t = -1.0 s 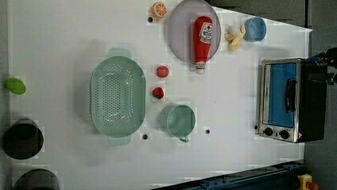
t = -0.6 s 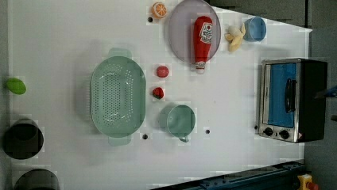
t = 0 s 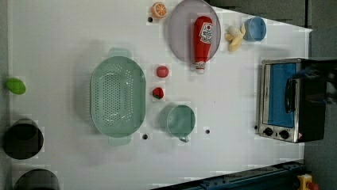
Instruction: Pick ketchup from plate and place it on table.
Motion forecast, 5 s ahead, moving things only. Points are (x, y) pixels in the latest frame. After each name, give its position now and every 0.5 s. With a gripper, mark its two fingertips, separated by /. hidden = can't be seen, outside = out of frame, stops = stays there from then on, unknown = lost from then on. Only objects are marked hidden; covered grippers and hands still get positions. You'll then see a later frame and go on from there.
red ketchup bottle: (203, 42) (203, 42) (203, 42) (202, 41) (201, 38) (204, 36) (207, 35) (253, 36) (293, 43) (281, 78) (257, 93)
black robot gripper: (291, 77)/(307, 99) (231, 73)/(250, 84) (215, 60)/(232, 65) (202, 48)/(219, 52) (192, 47)/(208, 50) (195, 45)/(211, 48) (197, 43)/(213, 45) (241, 43)/(256, 46) (279, 49)/(295, 53) (270, 81)/(285, 85) (246, 96)/(261, 99)

